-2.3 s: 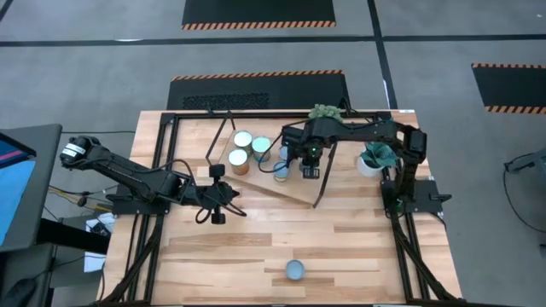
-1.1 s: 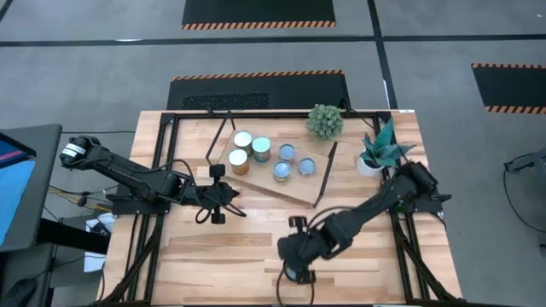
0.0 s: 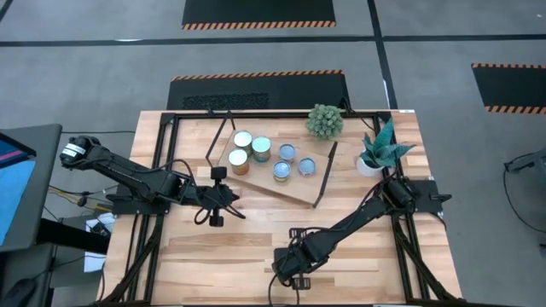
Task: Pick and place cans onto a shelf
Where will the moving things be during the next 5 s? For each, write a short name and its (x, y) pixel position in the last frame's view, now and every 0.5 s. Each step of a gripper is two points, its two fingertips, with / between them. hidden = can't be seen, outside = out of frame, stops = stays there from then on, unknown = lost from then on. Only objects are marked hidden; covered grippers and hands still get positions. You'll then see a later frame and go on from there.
robot's right gripper: (292, 267)/(292, 260) (292, 257)/(292, 250) (292, 261)/(292, 254) (288, 250)/(288, 250) (293, 211)/(293, 211) (296, 185)/(296, 185) (301, 179)/(301, 179) (300, 180)/(300, 179) (299, 180)/(299, 177) (299, 180)/(299, 177) (297, 176)/(296, 172)

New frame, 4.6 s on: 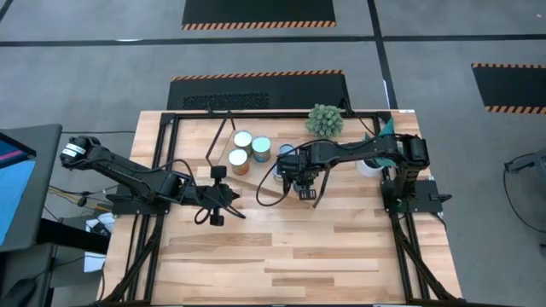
robot's left gripper: (239, 196)/(239, 196) (239, 196)/(239, 196) (238, 196)/(238, 196) (237, 196)/(237, 196) (232, 197)/(232, 197) (222, 200)/(222, 200) (218, 207)/(218, 207) (229, 210)/(229, 210) (235, 202)/(235, 202) (224, 197)/(224, 197) (220, 192)/(220, 192)
robot's right gripper: (299, 180)/(299, 176) (298, 177)/(298, 173) (294, 199)/(294, 194) (289, 199)/(289, 194) (295, 207)/(295, 202) (293, 221)/(293, 216) (301, 223)/(301, 218) (320, 212)/(319, 207) (326, 205)/(325, 200) (334, 202)/(333, 198) (337, 198)/(336, 194)

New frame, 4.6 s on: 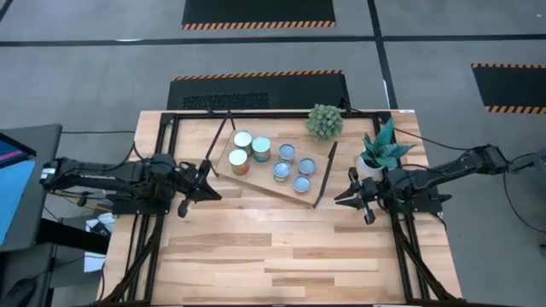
robot's left gripper: (222, 198)/(222, 198) (219, 192)/(219, 192) (211, 190)/(211, 190) stops
robot's right gripper: (335, 203)/(334, 198) (337, 197)/(336, 193) (341, 194)/(339, 189) (345, 187)/(344, 182) stops

